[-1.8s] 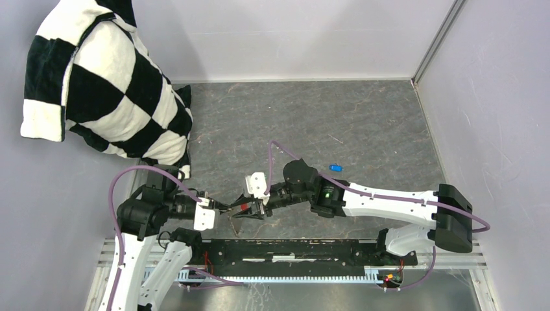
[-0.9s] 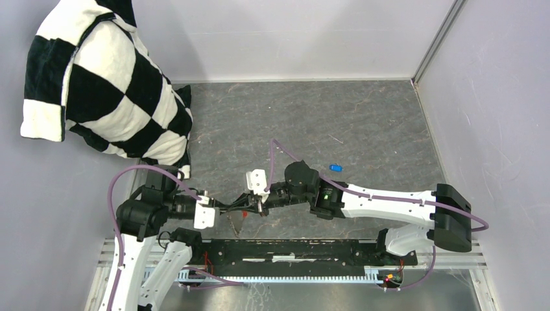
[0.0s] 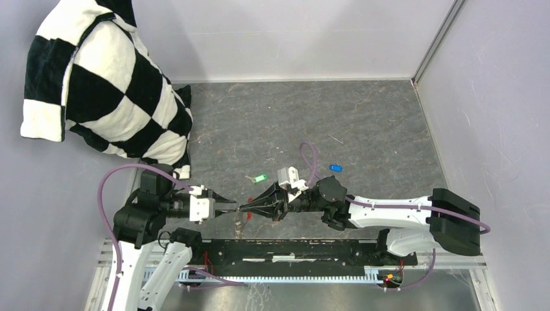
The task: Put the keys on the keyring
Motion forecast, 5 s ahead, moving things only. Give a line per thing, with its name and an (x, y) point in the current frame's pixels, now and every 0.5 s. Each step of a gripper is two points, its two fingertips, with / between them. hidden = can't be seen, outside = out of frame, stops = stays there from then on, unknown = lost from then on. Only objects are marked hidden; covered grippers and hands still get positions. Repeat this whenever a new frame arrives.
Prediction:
robot's right gripper: (240, 208)/(240, 208) (237, 208)/(237, 208) (237, 208)/(237, 208) (237, 207)/(237, 207) (237, 205)/(237, 205) (236, 206)/(236, 206) (236, 207)/(236, 207) (236, 207)/(236, 207) (253, 194)/(257, 166) (259, 177)/(267, 165) (252, 175)/(260, 167)

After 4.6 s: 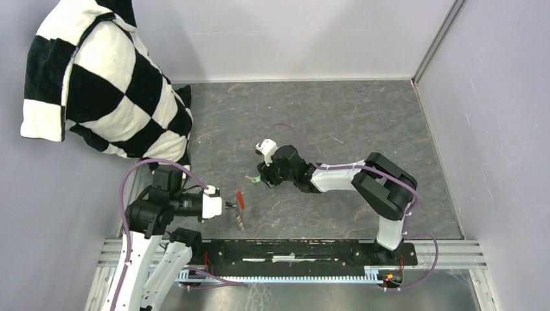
key with green tag: (257, 179) (257, 179) (257, 179) (257, 179) (260, 181) (265, 183) (266, 198) (255, 201) (246, 200) (240, 204) (238, 206)
robot's right gripper: (261, 178)/(268, 170) (250, 177)/(258, 170) (254, 177)/(257, 175) (253, 180)/(255, 178) (257, 182)/(258, 181) (264, 185)/(264, 185) (267, 207)/(267, 207) (254, 211)/(254, 211) (248, 206)/(248, 206) (241, 211)/(241, 211) (240, 214)/(240, 214)

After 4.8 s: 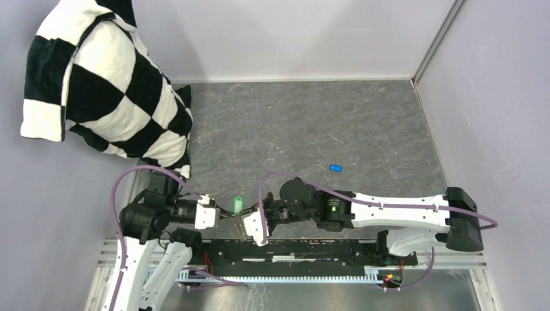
robot's right gripper: (240, 214)/(240, 214) (240, 215)/(240, 215) (239, 215)/(239, 215) (237, 215)/(237, 215) (237, 216)/(237, 216) (234, 216)/(234, 216) (232, 216)/(232, 216) (233, 217)/(233, 216) (234, 213)/(233, 212) (233, 211)/(232, 209) (234, 210)/(231, 206)

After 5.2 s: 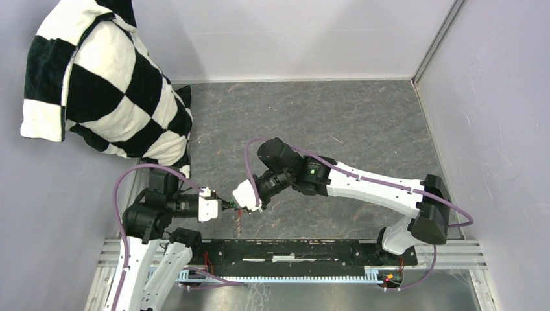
metal keyring with red handle: (238, 218) (251, 216) (255, 216) stops
key with green tag: (236, 206) (263, 210) (280, 211) (280, 210) (280, 210) hidden hidden hidden hidden hidden hidden
robot's left gripper: (236, 205)/(236, 205) (238, 200)/(238, 200) (242, 197)/(242, 197) (242, 194)/(242, 204) (240, 195)/(239, 205) (239, 197)/(238, 207) (255, 199)/(248, 212) (250, 197)/(250, 197) (242, 204)/(242, 204) stops
robot's right gripper: (234, 209)/(232, 206) (233, 203)/(231, 199) (237, 182)/(234, 173) (279, 213)/(288, 195) (269, 223)/(279, 209) (273, 209)/(288, 195) (286, 189)/(304, 176) (280, 206)/(292, 198) (269, 204)/(277, 199) (266, 198)/(274, 193) (271, 198)/(276, 192)

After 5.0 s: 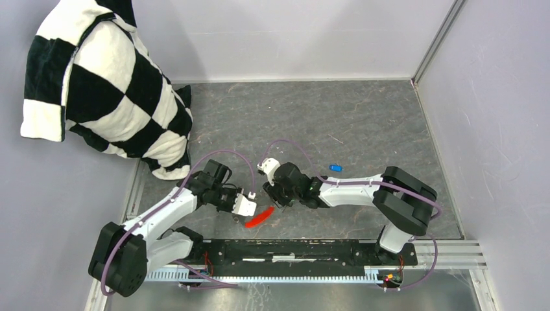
metal keyring with red handle: (254, 212) (254, 213) (252, 213) (252, 214) (253, 212) (254, 210) (261, 201) stops
robot's left gripper: (242, 205)/(242, 206) (244, 200)/(242, 206) (244, 199)/(242, 205) (252, 189)/(252, 198) (258, 189)/(257, 199) (259, 194)/(259, 198) (258, 192)/(258, 192) (253, 193)/(253, 193) (252, 196)/(252, 196) stops
robot's right gripper: (271, 198)/(277, 192) (273, 196)/(274, 194) (268, 195)/(268, 195) (268, 196)/(268, 196) (264, 195)/(264, 195) (259, 195)/(259, 195) (263, 193)/(264, 187) (271, 206)/(273, 187) (260, 202)/(262, 182) (252, 204)/(251, 189) (250, 201)/(249, 195)

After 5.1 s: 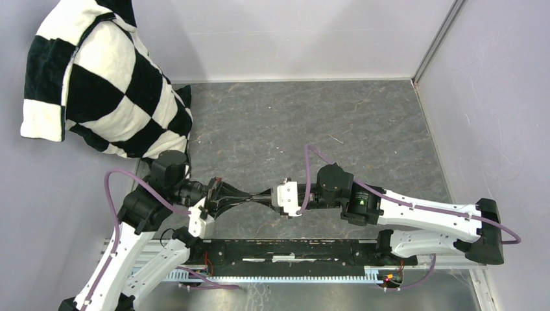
metal keyring with red handle: (262, 200) (259, 213) (255, 210) (254, 209) (257, 213) (251, 216) (248, 215) (254, 214) stops
robot's left gripper: (252, 198)/(252, 198) (251, 190)/(248, 206) (247, 186)/(247, 195) (248, 198)/(247, 206) (248, 201)/(247, 206) (248, 201)/(248, 201) (246, 208)/(246, 208) (249, 207)/(249, 207) (250, 205)/(250, 205) (250, 203)/(250, 203) (249, 195)/(248, 205)
robot's right gripper: (250, 199)/(250, 197) (250, 192)/(250, 192) (253, 200)/(253, 200) (253, 199)/(253, 199) (250, 200)/(250, 200) (249, 201)/(249, 201) (262, 204)/(263, 191) (257, 213)/(257, 200) (249, 211)/(249, 204) (248, 203)/(248, 203) (254, 201)/(254, 201)

